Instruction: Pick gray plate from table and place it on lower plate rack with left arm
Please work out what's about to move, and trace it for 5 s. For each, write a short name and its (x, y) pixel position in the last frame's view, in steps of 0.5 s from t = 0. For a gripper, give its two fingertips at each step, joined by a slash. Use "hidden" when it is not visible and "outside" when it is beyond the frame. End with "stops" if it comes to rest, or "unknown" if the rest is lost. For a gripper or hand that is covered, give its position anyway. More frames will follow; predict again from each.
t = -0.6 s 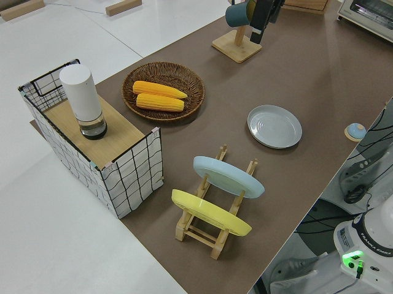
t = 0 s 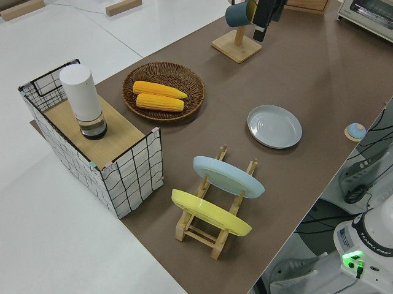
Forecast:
gray plate: (274, 127) (274, 127) (274, 127) (274, 127) (274, 127) (274, 127) (274, 127) (274, 126) (273, 125) (270, 121) (266, 118)
black robot gripper: (256, 41)/(258, 27) (254, 51)/(255, 38) (252, 61)/(253, 48) (253, 92)/(253, 82) (256, 127)/(255, 119) (257, 135)/(258, 128) (258, 143)/(261, 136) (259, 147)/(262, 141) (261, 142)/(262, 140) (258, 137)/(260, 134) (256, 132)/(258, 129)

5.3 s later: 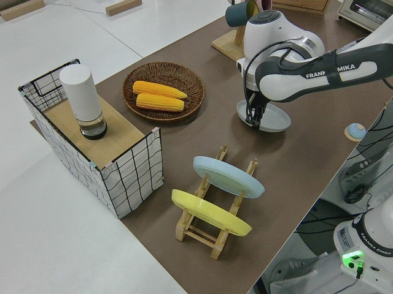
gray plate: (264, 116) (259, 120) (254, 127) (250, 134) (246, 139) (242, 145) (241, 148) stops
black robot gripper: (255, 128)/(256, 126) (254, 124)/(256, 121) (255, 123)/(257, 120) (254, 126)/(256, 123) (252, 131)/(254, 128) (250, 136)/(252, 133) (249, 136)/(254, 133) (254, 120)/(260, 116) (266, 91)/(268, 84) (267, 70)/(267, 60) (255, 59)/(255, 47)

